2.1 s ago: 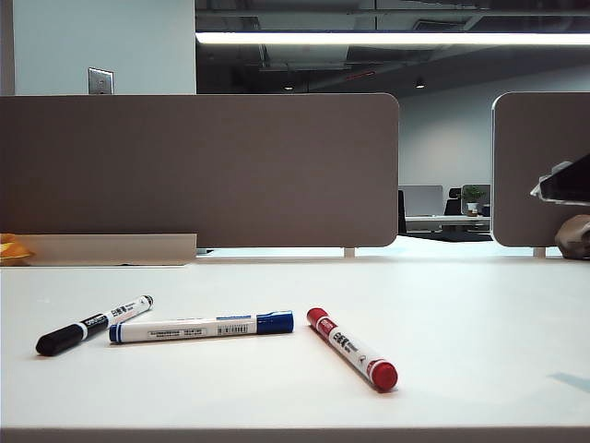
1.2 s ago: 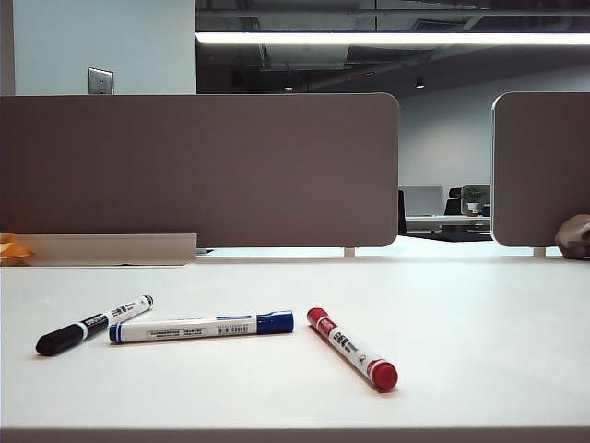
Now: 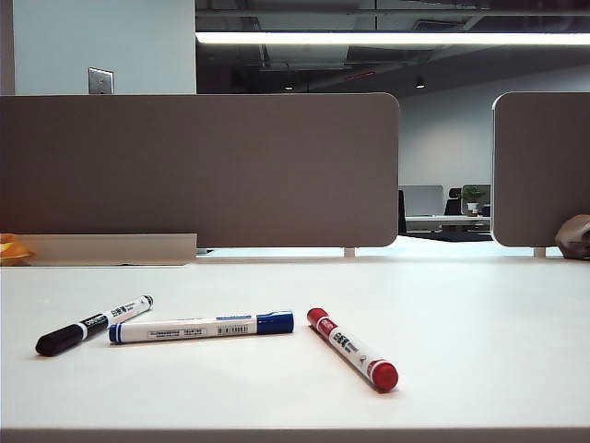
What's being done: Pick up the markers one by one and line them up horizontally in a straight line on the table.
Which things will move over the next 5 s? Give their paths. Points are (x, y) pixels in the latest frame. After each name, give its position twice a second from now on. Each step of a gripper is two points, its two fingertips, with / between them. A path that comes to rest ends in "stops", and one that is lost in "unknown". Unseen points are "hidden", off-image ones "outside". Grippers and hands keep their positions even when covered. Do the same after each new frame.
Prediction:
red-capped marker: (350, 349) (350, 349) (350, 349) (350, 349) (350, 349) (369, 349) (407, 349) (455, 347) (428, 339) (379, 333) (384, 343)
blue-capped marker: (202, 328) (202, 328) (202, 328) (202, 328) (202, 328) (187, 330) (179, 331) (180, 330) (174, 335) (173, 335) (179, 330)
robot's left gripper: outside outside outside outside outside outside outside outside/(3, 168) stops
robot's right gripper: outside (466, 60)/(472, 74) (407, 198)/(421, 211) (342, 256)/(367, 269) (325, 306)/(354, 308) (330, 346)/(362, 344) (412, 365)/(418, 361) (452, 361)/(453, 355) (444, 358)/(440, 349) (383, 359)/(381, 350) (383, 362)/(381, 354)

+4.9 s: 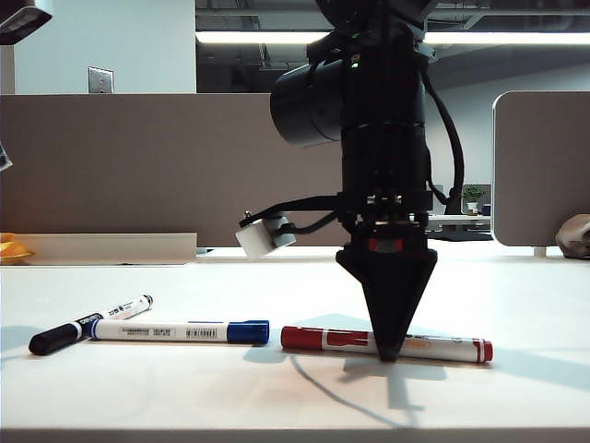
red-capped marker: (386, 344) (376, 341) (374, 338) (375, 337) (366, 339) (374, 335) (371, 337) stops
robot's left gripper: outside/(0, 170) outside outside outside outside outside outside outside outside (24, 244)/(45, 243) (96, 242)/(119, 238)
robot's right gripper: (384, 362)/(382, 354) (373, 362)/(370, 349) (371, 362)/(368, 344) (370, 362)/(369, 345) (360, 365)/(359, 346) (363, 345)/(363, 326) (365, 343)/(366, 325) (340, 311)/(344, 296) (213, 122)/(222, 126) (233, 56)/(236, 59) (254, 8)/(257, 12)

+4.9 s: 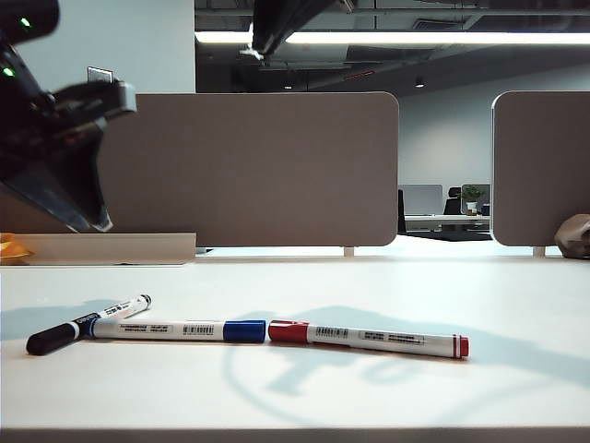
black-capped marker: (88, 325) (88, 325) (88, 325) (88, 325) (82, 325) (60, 319) (44, 314) stops
robot's left gripper: (88, 232)/(111, 230) (104, 271)/(127, 267) (106, 297)/(129, 292) (108, 316)/(132, 311) (100, 322)/(122, 318) (66, 327)/(81, 329) (13, 313)/(24, 318) (13, 303)/(29, 309) (11, 302)/(31, 308) (14, 308)/(34, 312) (10, 328)/(19, 331)
robot's right gripper: (254, 22)/(257, 26) outside outside outside outside outside outside outside outside outside outside

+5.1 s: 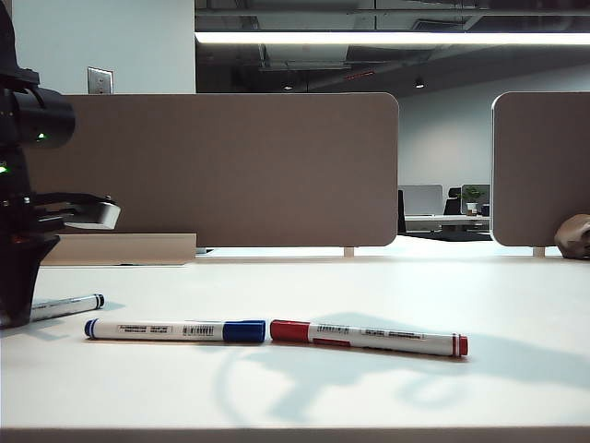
black-capped marker: (41, 312) (35, 305) (29, 315) (29, 318) (31, 330) (32, 329) (34, 325) stops
robot's left gripper: (7, 328)/(17, 332) outside outside outside outside outside outside (13, 166)/(14, 166) (20, 59)/(23, 58) outside outside

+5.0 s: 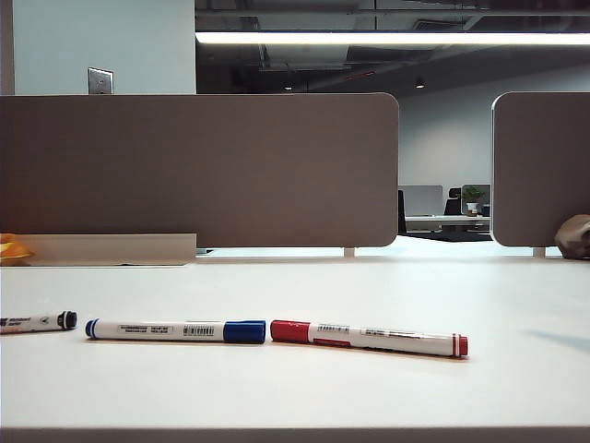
robot's right gripper: outside outside outside outside (560, 46)/(560, 46) (580, 63)/(580, 63) (584, 168)/(584, 168) outside outside outside outside

